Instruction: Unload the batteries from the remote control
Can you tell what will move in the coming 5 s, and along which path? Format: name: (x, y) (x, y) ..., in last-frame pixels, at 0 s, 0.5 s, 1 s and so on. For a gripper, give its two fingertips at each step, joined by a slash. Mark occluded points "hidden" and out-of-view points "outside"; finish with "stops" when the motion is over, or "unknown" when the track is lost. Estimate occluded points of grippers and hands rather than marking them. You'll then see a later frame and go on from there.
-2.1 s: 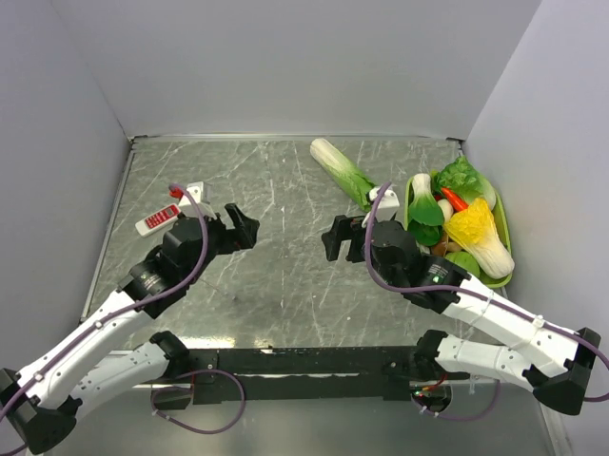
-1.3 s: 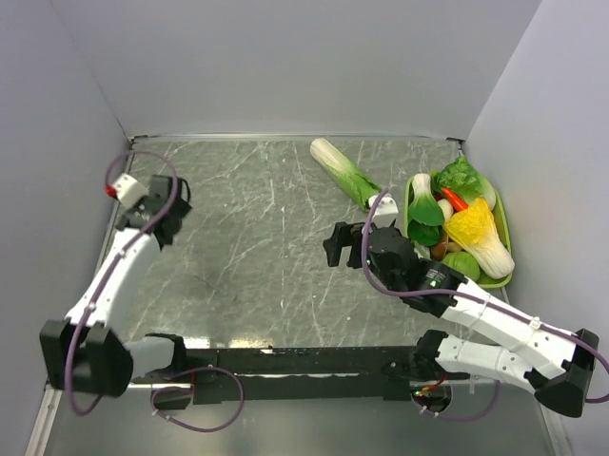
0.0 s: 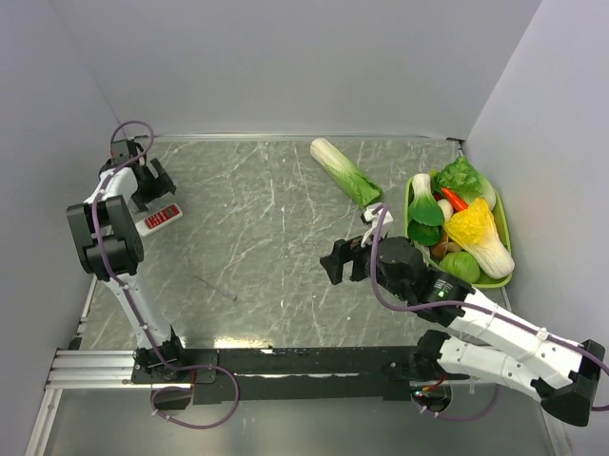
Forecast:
white and red remote control: (158, 219) (160, 220) (165, 225) (165, 227) (165, 228) (170, 229) (183, 230) (198, 227) (244, 205) (287, 221) (298, 230)
robot's left gripper: (148, 209)/(172, 193) (150, 216)/(174, 202) (157, 223)/(183, 208) (150, 215)/(177, 206) (153, 224)/(182, 217) (162, 229)/(188, 222) (173, 232)/(197, 228) (192, 232)/(207, 228) (244, 209)/(251, 205) (290, 221)/(290, 222) (302, 230)/(300, 234)
robot's right gripper: (321, 259)/(350, 247) (325, 257)/(353, 245) (333, 258)/(360, 245) (337, 259)/(363, 246) (338, 259)/(364, 246) (337, 259)/(364, 246) (337, 259)/(364, 246) (334, 263)/(360, 249) (313, 271)/(333, 255) (290, 273)/(305, 254) (287, 268)/(301, 251)

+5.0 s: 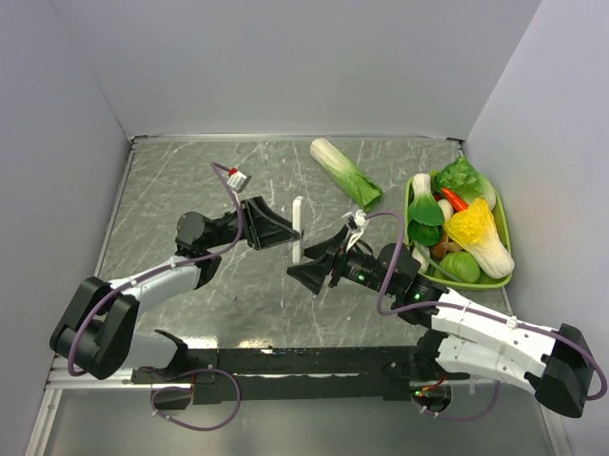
white and red remote control: (298, 230) (299, 234) (297, 234) (302, 231) (303, 234) (301, 235) (286, 235) (286, 231) (287, 233) stops
robot's left gripper: (302, 230)/(300, 234) (305, 236)/(301, 241) (302, 235)/(304, 241) (296, 230)/(305, 230) (302, 232)/(308, 230) (299, 232)/(300, 231) (287, 234)/(288, 234) (287, 227)/(288, 227) (287, 228)/(288, 229) (286, 230)/(287, 230) (285, 234)/(287, 235)
robot's right gripper: (287, 268)/(301, 251) (295, 267)/(304, 255) (294, 265)/(306, 253) (302, 261)/(317, 250) (302, 264)/(318, 252) (293, 268)/(318, 251) (297, 252)/(311, 248) (295, 250)/(300, 249) (299, 253)/(302, 252) (299, 254)/(302, 253) (299, 259)/(303, 259)

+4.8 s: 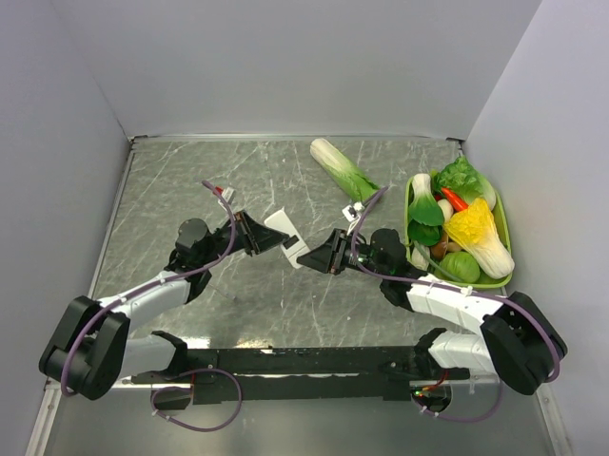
white and red remote control: (287, 238) (281, 234) (274, 238) (275, 247) (274, 253) (274, 253) hidden (274, 253) (274, 253) (274, 253) hidden
small white battery cover: (299, 256) (305, 262) (301, 282) (301, 282) (301, 282) (301, 282) (301, 282) hidden hidden hidden hidden
thin clear-handled screwdriver: (216, 288) (216, 288) (216, 288) (216, 288) (216, 288) (216, 288) (216, 288) (216, 288) (218, 288) (230, 284) (244, 271)
red and orange battery: hidden (290, 248) (285, 253) (285, 259) (282, 263) (282, 263) hidden hidden (282, 263) (282, 263) hidden
robot's left gripper: (286, 234)/(287, 234) (279, 229)/(280, 229) (272, 236)/(275, 235) (273, 246)/(275, 245) (253, 244)/(269, 232) (203, 253)/(220, 228) (158, 266)/(169, 237) (162, 279)/(174, 250) (162, 279)/(173, 250) (181, 278)/(191, 251) (207, 255)/(217, 234)
robot's right gripper: (299, 258)/(303, 258) (303, 264)/(306, 264) (311, 264)/(316, 265) (313, 261)/(322, 262) (314, 259)/(324, 260) (306, 264)/(317, 262) (241, 270)/(252, 263) (224, 295)/(234, 285) (226, 292)/(232, 286) (242, 290)/(242, 290) (253, 270)/(253, 270)

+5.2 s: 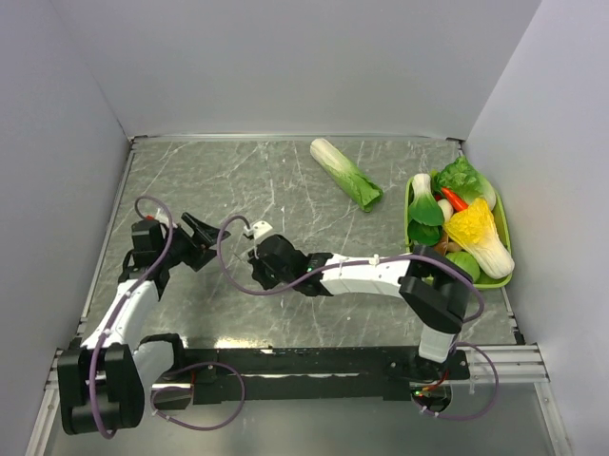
thin clear-handled screwdriver: (249, 263) (249, 257) (250, 257) (251, 255) (253, 252) (251, 249) (252, 250) (255, 251) (277, 247) (305, 239) hidden
robot's left gripper: (217, 251)/(228, 233) (233, 254)/(240, 244) (241, 248)/(241, 248) (247, 245)/(247, 245) (245, 242)/(245, 242) (244, 241)/(244, 241) (243, 241)/(243, 241) (245, 254)/(241, 236) (222, 246)/(233, 223) (233, 236)/(246, 219) (248, 245)/(260, 232)
robot's right gripper: (255, 274)/(256, 274) (254, 268)/(255, 268) (257, 269)/(257, 268) (260, 275)/(274, 265) (261, 270)/(274, 257) (253, 268)/(265, 252) (252, 262)/(257, 255) (256, 256)/(258, 254) (279, 247)/(281, 245) (301, 250)/(303, 247) (297, 259)/(299, 256)

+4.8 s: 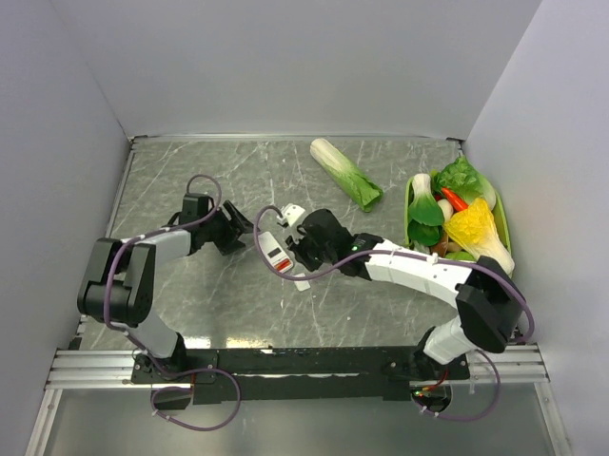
red and orange battery: (282, 263) (282, 263) (282, 263) (280, 263) (278, 261) (276, 261) (276, 260) (276, 260) (279, 260) (287, 253) (292, 243)
robot's left gripper: (244, 244)/(258, 229) (250, 244)/(262, 232) (245, 248)/(257, 237) (240, 232)/(256, 216) (242, 239)/(258, 223) (245, 239)/(257, 225) (246, 237)/(256, 227) (246, 237)/(255, 229) (247, 239)/(255, 231) stops
robot's right gripper: (297, 257)/(299, 255) (295, 258)/(297, 256) (293, 257)/(295, 255) (290, 256)/(292, 253) (288, 255)/(290, 252) (285, 254)/(287, 252) (277, 250)/(280, 248) (279, 250)/(281, 248) (286, 255)/(288, 253) (303, 280)/(305, 278) (302, 281)/(305, 279)

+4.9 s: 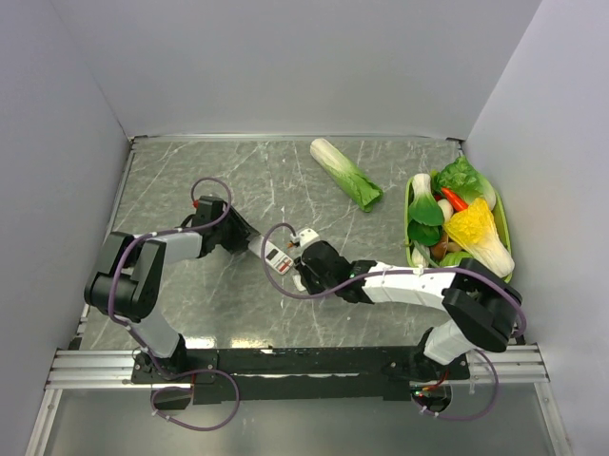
robot's left gripper: (249, 243)/(258, 234) (239, 251)/(252, 239) (244, 248)/(256, 237) (254, 257)/(264, 247) (278, 254)/(284, 245) (283, 254)/(288, 245) (284, 245)/(285, 241) (284, 239)/(284, 239) (281, 228)/(281, 228) stops
robot's right gripper: (302, 281)/(305, 280) (307, 269)/(310, 267) (307, 256)/(309, 253) (305, 257)/(307, 254) (296, 253)/(298, 250) (293, 254)/(295, 251) (289, 253)/(291, 250) (286, 250)/(294, 242) (280, 251)/(294, 232) (275, 240)/(285, 225) (272, 240)/(282, 227)

